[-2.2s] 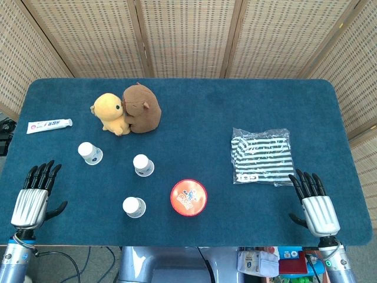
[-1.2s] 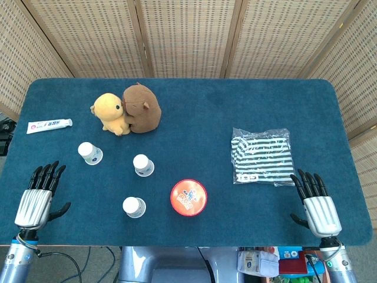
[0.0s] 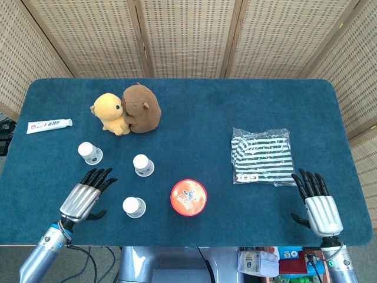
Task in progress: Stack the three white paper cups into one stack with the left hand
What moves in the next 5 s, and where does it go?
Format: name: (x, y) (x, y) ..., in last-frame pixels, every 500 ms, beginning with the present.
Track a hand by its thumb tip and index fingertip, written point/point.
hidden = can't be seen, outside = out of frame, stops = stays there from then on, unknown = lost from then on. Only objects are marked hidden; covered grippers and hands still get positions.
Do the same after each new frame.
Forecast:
white paper cup: (134, 207) (134, 207) (134, 207) (134, 207) (135, 205) (135, 190) (137, 171) (139, 162) (139, 160) (141, 162) (143, 165)
left robot hand: (106, 211)/(117, 180) (120, 212)/(132, 183) (123, 215)/(135, 186) (125, 215)/(138, 190) (128, 213)/(136, 192) (128, 200)/(135, 178) (130, 180)/(136, 158) (133, 172)/(140, 149) (134, 169)/(140, 147) (126, 167)/(133, 140) (110, 165)/(117, 133)

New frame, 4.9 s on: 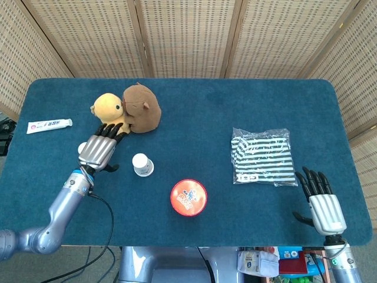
white paper cup: (90, 153) (90, 153) (90, 153) (90, 153) (90, 153) (91, 154) (94, 154) (106, 151) (125, 156) (133, 157) (137, 160)
left robot hand: (118, 166)/(126, 133) (77, 164)/(81, 131) (77, 164)/(80, 135) (80, 162)/(83, 136) (80, 162)/(83, 138) (82, 162)/(86, 142) (85, 162)/(88, 142) (96, 159)/(101, 138) (115, 163)/(120, 142) (124, 165)/(129, 144) (126, 165)/(132, 139)

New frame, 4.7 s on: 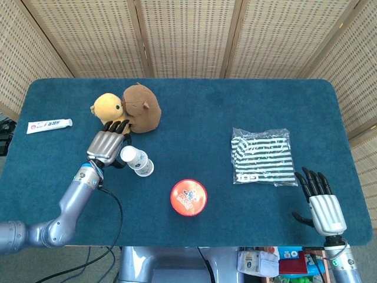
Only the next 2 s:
white paper cup: (134, 157) (139, 161) (142, 163) stops
left robot hand: (125, 165)/(130, 144) (126, 166)/(133, 136) (122, 168)/(129, 133) (103, 184)/(107, 148) (86, 203)/(87, 168)

